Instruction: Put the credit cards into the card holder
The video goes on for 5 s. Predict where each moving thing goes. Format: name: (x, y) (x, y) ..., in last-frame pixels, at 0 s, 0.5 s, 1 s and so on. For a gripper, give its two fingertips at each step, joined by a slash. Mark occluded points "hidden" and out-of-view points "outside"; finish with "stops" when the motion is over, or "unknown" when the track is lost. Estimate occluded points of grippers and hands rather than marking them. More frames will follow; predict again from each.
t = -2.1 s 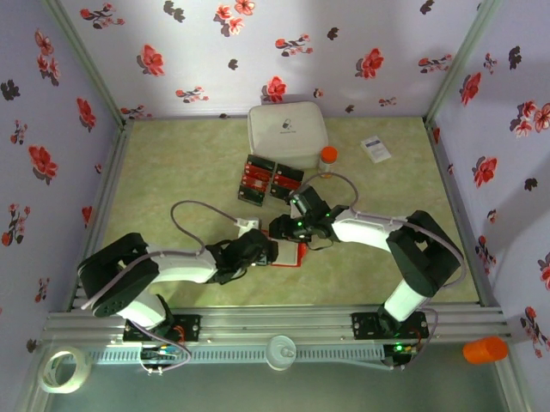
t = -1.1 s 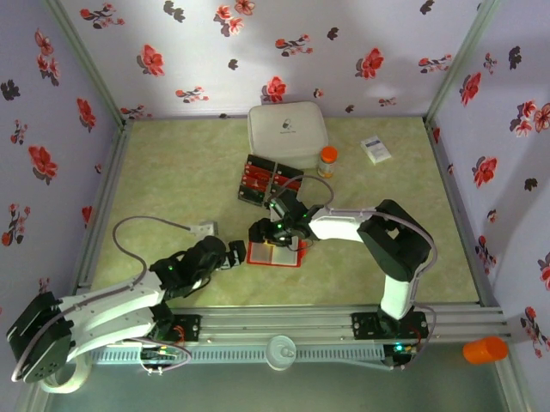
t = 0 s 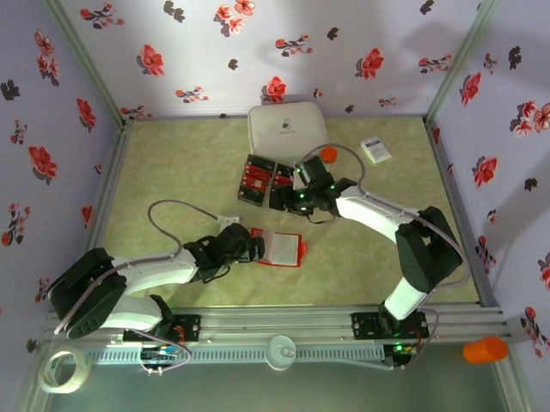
black credit card: (284, 193) (284, 193) (284, 193) (284, 193) (284, 193) (284, 193) (284, 193) (283, 193) (281, 193) (279, 195) (280, 210)
robot's right gripper: (270, 202)/(283, 205) (277, 226)/(279, 227) (266, 237)/(267, 237) (263, 236)/(263, 236) (264, 233)/(265, 233) (275, 180)/(286, 179) (282, 187)/(293, 183) (279, 188)/(288, 182) (282, 190)/(285, 187) (277, 192)/(278, 191) (271, 184)/(271, 184)

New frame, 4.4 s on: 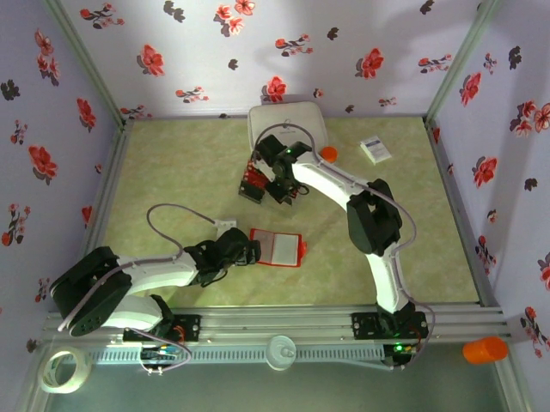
black credit card: (279, 192) (280, 207) (280, 222) (275, 233) (270, 239) (269, 240) (269, 239) (279, 237) stops
robot's right gripper: (279, 191)/(280, 191) (269, 185)/(270, 185) (282, 213)/(282, 213) (276, 229)/(277, 229) (274, 236)/(275, 236) (272, 236)/(273, 236) (272, 236)/(272, 236) (282, 230)/(282, 230) (291, 233)/(292, 233) (285, 233)/(285, 234) (285, 237)/(286, 237)

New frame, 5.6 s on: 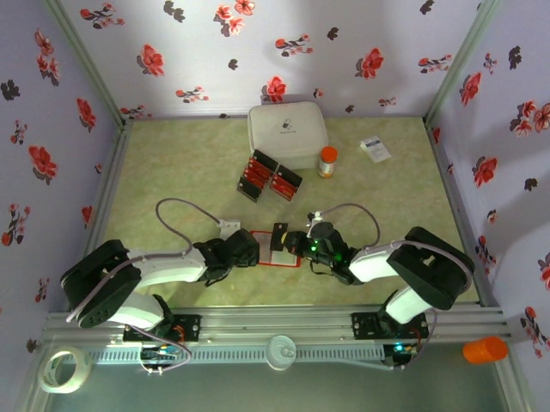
black credit card: (278, 237) (278, 240) (278, 243) (278, 246) (278, 248) (278, 250) (269, 248) (268, 249) (264, 248) stops
robot's left gripper: (223, 246)/(252, 244) (223, 246)/(252, 244) (223, 246)/(252, 244) (223, 246)/(252, 244) (223, 246)/(252, 244) (223, 245)/(252, 244) (223, 245)/(252, 244) (223, 245)/(252, 244) (222, 246)/(252, 244) (216, 249)/(246, 247) (198, 242)/(228, 234)
robot's right gripper: (283, 236)/(283, 236) (282, 239)/(283, 239) (283, 244)/(284, 245) (283, 246)/(284, 246) (283, 247)/(284, 248) (281, 249)/(281, 249) (274, 248)/(275, 248) (278, 243)/(281, 243) (273, 244)/(273, 245) (265, 244)/(266, 244) (264, 244)/(266, 244)

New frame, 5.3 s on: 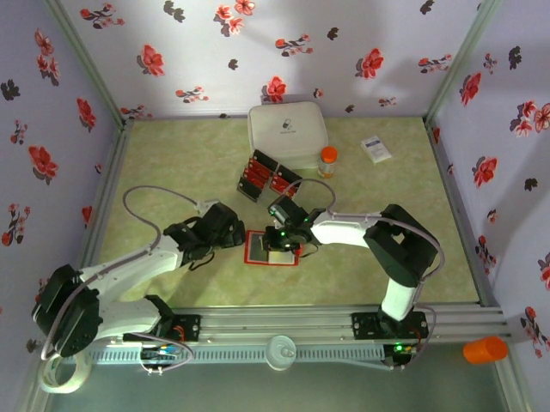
robot's left gripper: (206, 232)/(237, 225) (209, 234)/(239, 227) (211, 235)/(241, 231) (213, 239)/(243, 235) (215, 239)/(245, 236) (216, 239)/(245, 235) (216, 239)/(246, 235) (217, 238)/(247, 235) (235, 237)/(265, 237) (242, 239)/(272, 240) (243, 239)/(273, 240)
robot's right gripper: (263, 245)/(267, 245) (263, 244)/(267, 244) (265, 240)/(265, 240) (264, 238)/(265, 238) (269, 242)/(269, 242) (264, 243)/(265, 243) (264, 242)/(264, 242) (273, 228)/(274, 228) (285, 227)/(285, 227) (284, 235)/(285, 235) (279, 236)/(280, 236)

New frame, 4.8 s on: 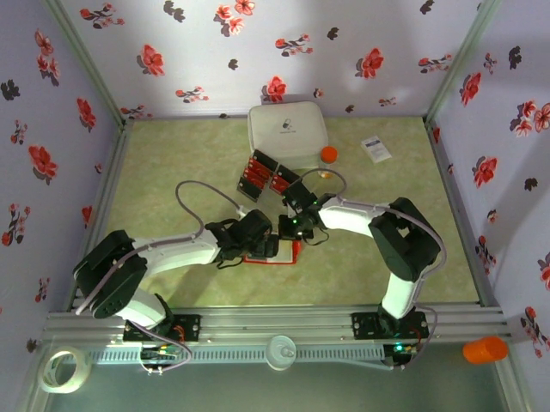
robot's left gripper: (243, 238)/(273, 240) (243, 241)/(272, 242) (246, 243)/(274, 244) (250, 243)/(278, 245) (249, 244)/(272, 245) (249, 244)/(270, 244) (249, 244)/(270, 245) (247, 245)/(271, 245) (228, 241)/(256, 239) (209, 245)/(237, 240) (210, 249)/(239, 245)
robot's right gripper: (280, 236)/(280, 236) (278, 236)/(278, 236) (276, 235)/(277, 236) (275, 236)/(276, 236) (274, 235)/(278, 236) (272, 231)/(284, 233) (268, 233)/(281, 235) (262, 234)/(274, 236) (249, 234)/(264, 237) (240, 235)/(256, 239) (239, 234)/(254, 238)

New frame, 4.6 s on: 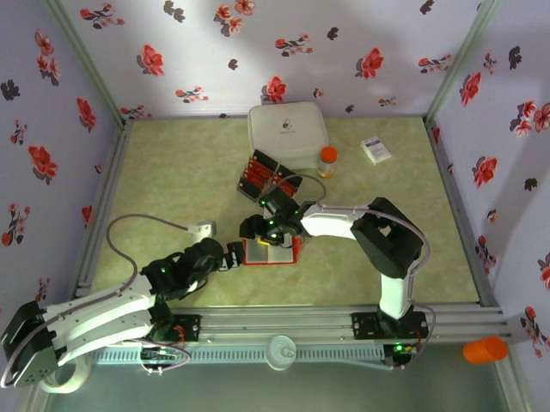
red credit card: (283, 189) (283, 189) (283, 189) (283, 189) (283, 189) (283, 189) (283, 189) (282, 189) (280, 186) (272, 187) (273, 239)
robot's left gripper: (209, 246)/(237, 241) (211, 249)/(240, 245) (220, 250)/(249, 248) (221, 251)/(250, 250) (221, 250)/(250, 249) (221, 250)/(250, 249) (221, 250)/(250, 249) (221, 250)/(250, 249) (221, 250)/(250, 249) (220, 251)/(250, 250) (217, 253)/(247, 251)
robot's right gripper: (240, 235)/(256, 239) (240, 234)/(255, 239) (239, 234)/(254, 239) (240, 232)/(254, 237) (261, 181)/(276, 186) (281, 179)/(291, 177) (284, 179)/(291, 176) (284, 183)/(288, 181) (282, 181)/(282, 181) (275, 181)/(275, 181) (275, 234)/(275, 234)

